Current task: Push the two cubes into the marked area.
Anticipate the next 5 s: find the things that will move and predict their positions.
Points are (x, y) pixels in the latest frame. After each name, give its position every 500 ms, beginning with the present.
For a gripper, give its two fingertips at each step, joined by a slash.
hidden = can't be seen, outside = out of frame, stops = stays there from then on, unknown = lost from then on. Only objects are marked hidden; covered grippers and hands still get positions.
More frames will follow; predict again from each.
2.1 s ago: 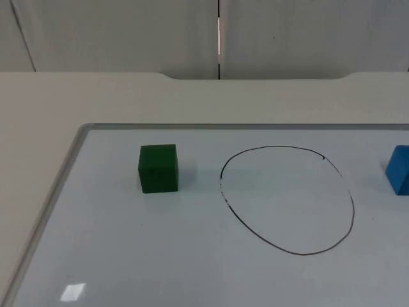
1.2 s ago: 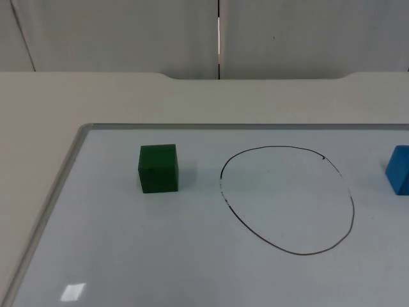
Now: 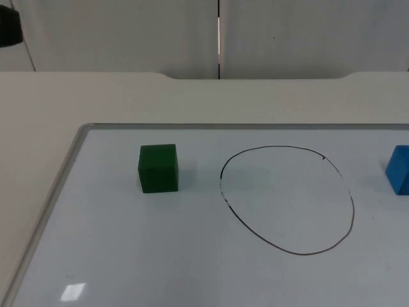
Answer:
green cube: (158, 168) (158, 168) (158, 168) (158, 168) (158, 168) (158, 168) (162, 168) (172, 167) (179, 167) (186, 169) (198, 172)
robot's left gripper: (15, 23)/(15, 23) (41, 55)/(42, 55) (77, 95)/(77, 95) (103, 133)/(103, 133) (114, 149)/(114, 149) (127, 164)/(127, 164) (133, 176)/(133, 176) (152, 167)/(152, 167) (159, 169)/(159, 169) (168, 172)/(168, 172) (177, 175)/(177, 175)

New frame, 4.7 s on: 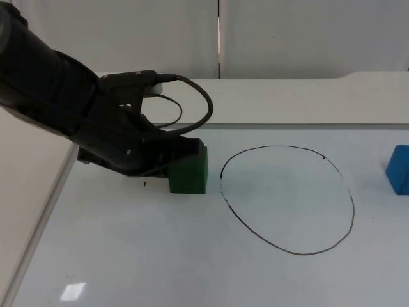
green cube: (188, 169) (204, 173) (211, 175) (218, 176) (224, 177) (234, 175) (244, 174) (254, 172) (262, 174) stops
robot's left gripper: (169, 172)/(169, 172) (186, 178)/(186, 178) (190, 180)/(190, 180) (196, 181)/(196, 181) (202, 183)/(202, 183) (211, 184)/(211, 184) (220, 172)/(220, 172) (236, 168)/(236, 168) (230, 167)/(230, 167) (206, 76)/(206, 76) outside

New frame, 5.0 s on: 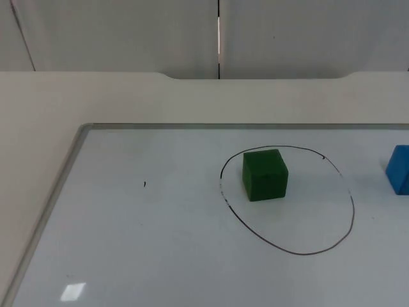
robot's left gripper: outside outside (140, 30)/(140, 30) outside (4, 17)/(4, 17) outside outside outside stops

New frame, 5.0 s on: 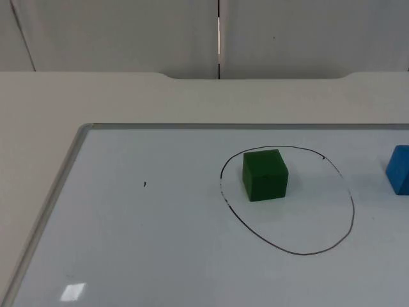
blue cube: (408, 170) (408, 170) (408, 170) (408, 170) (408, 170) (408, 170) (398, 169) (394, 169) (383, 169) (372, 169) (361, 170)
robot's right gripper: outside outside outside outside outside outside outside outside outside outside (405, 168)/(405, 168)

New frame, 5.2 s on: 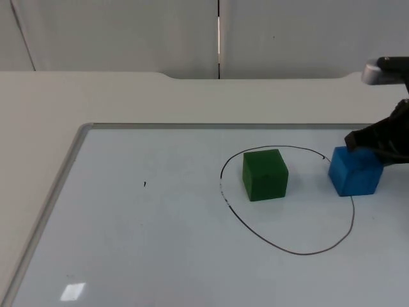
blue cube: (356, 171) (332, 175) (326, 176) (321, 177) stops
robot's right gripper: (399, 167)/(399, 167) (375, 167)/(375, 167) (368, 167)/(369, 167) (362, 172)/(362, 171) (364, 175)/(364, 175) (387, 94)/(387, 94) outside outside outside outside outside

